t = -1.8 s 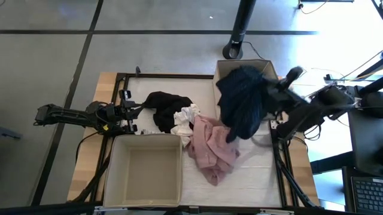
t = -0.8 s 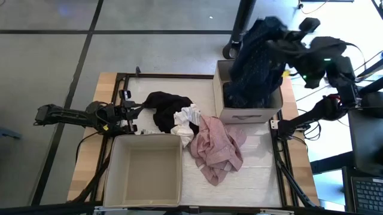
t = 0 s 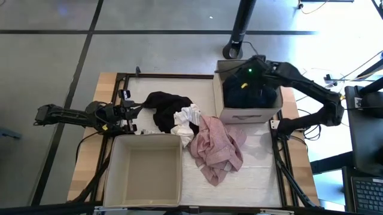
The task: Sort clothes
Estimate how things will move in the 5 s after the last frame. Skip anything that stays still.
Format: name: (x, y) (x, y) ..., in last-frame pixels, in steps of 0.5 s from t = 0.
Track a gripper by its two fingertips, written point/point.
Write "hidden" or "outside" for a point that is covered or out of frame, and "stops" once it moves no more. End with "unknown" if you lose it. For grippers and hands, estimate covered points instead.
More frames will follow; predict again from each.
robot's right gripper: (250, 76)/(250, 74) (240, 91)/(240, 90) (238, 96)/(238, 94) (238, 95)/(239, 88) (240, 86)/(241, 76) (228, 121)/(225, 111) (220, 142)/(216, 133) (219, 144)/(214, 137) (218, 141)/(217, 140) (219, 143)/(219, 143) (222, 130)/(222, 130)

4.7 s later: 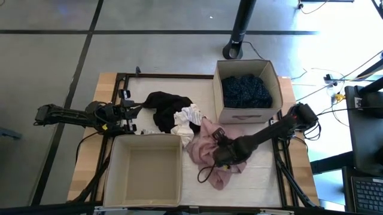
pink garment: (215, 151) (217, 143) (221, 109) (245, 79) (258, 64) (255, 69) (248, 77) (242, 83) stops
robot's right gripper: (220, 142)/(220, 142) (224, 119)/(224, 118) (245, 77)/(246, 76) (290, 30)/(290, 29) outside (278, 20)/(278, 19) (251, 62)/(251, 61) (240, 85)/(240, 84) (238, 89)/(239, 88) (244, 86)/(245, 79) (240, 84)/(241, 76)

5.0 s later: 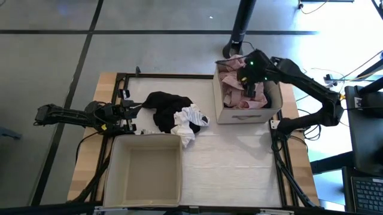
striped white sock: (195, 116) (195, 116) (195, 116) (195, 116) (194, 116) (191, 113) (183, 114) (168, 143) (159, 157) (161, 162) (161, 166)
robot's right gripper: (240, 84)/(241, 76) (215, 109)/(213, 101) (201, 121)/(201, 114) (194, 124)/(194, 116) (190, 122)/(191, 117) (191, 116)/(191, 115) (186, 112)/(186, 111) (172, 137)/(172, 136) (166, 156)/(166, 155) (168, 158)/(164, 153) (190, 141)/(185, 132)

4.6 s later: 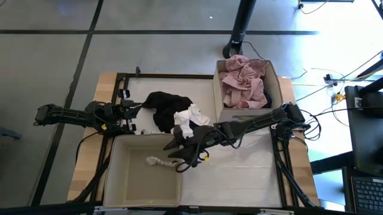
striped white sock: (162, 162) (161, 166) (160, 170) stops
white sock: (197, 115) (197, 115) (197, 115) (197, 115) (196, 115) (194, 118) (191, 126) (182, 138) (166, 149) (165, 153) (170, 163)
robot's right gripper: (168, 156)/(164, 150) (196, 138)/(191, 129) (204, 130)/(202, 122) (202, 129)/(200, 121) (202, 123)/(201, 122) (202, 117)/(202, 117) (200, 117)/(200, 117) (193, 129)/(194, 129) (171, 142)/(171, 141) (168, 147)/(167, 146) (175, 144)/(172, 136)

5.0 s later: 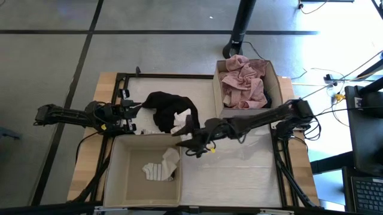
white sock: (182, 121) (182, 121) (182, 121) (182, 121) (182, 121) (184, 120) (186, 119) (187, 124) (186, 130) (181, 139) (173, 151)
robot's right gripper: (175, 144)/(172, 136) (197, 132)/(193, 124) (203, 130)/(201, 122) (192, 139)/(190, 131) (183, 129)/(182, 122) (186, 125)/(186, 124) (189, 125)/(188, 125) (195, 121)/(195, 121) (186, 128)/(186, 128) (176, 132)/(176, 132) (165, 141)/(165, 141)

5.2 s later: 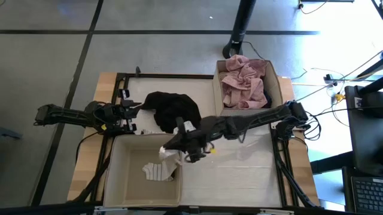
white sock: (185, 133) (185, 133) (185, 133) (185, 133) (185, 133) (185, 132) (186, 130) (191, 123) (196, 121) (202, 128) (206, 137)
black garment: (173, 110) (173, 110) (173, 110) (173, 110) (173, 110) (173, 110) (174, 112) (180, 117) (187, 117) (191, 117) (192, 120)
robot's right gripper: (164, 147)/(164, 147) (174, 151)/(169, 145) (196, 136)/(191, 128) (199, 140)/(195, 134) (190, 141)/(187, 135) (185, 133)/(184, 129) (187, 130)/(186, 129) (193, 119)/(193, 118) (195, 114)/(195, 113) (208, 131)/(208, 129) (212, 140)/(212, 139)

